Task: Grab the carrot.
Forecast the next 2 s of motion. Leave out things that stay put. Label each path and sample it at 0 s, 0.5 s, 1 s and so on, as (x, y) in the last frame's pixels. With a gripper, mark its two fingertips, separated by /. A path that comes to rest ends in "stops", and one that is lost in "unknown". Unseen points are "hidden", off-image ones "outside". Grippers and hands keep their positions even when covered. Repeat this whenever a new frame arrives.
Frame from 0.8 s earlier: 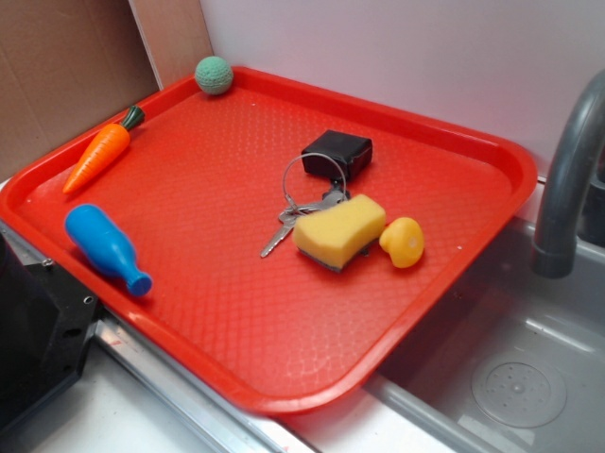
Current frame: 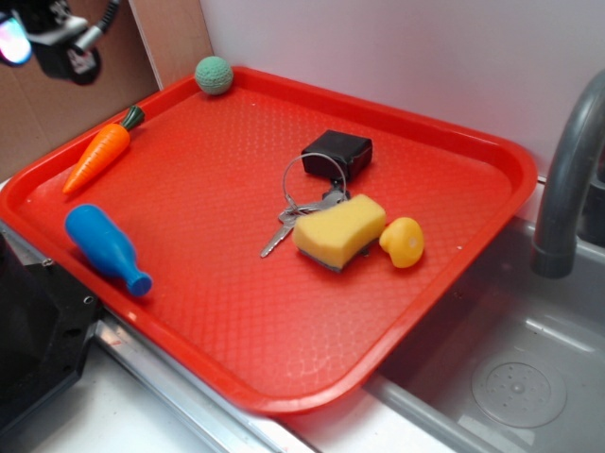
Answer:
orange toy carrot: (104, 151) (104, 151) (104, 151) (118, 153) (132, 154)
black robot gripper: (16, 61)/(76, 79) (15, 116)/(72, 121) (60, 151)/(110, 154) (83, 154)/(129, 157) (106, 157)/(149, 161)

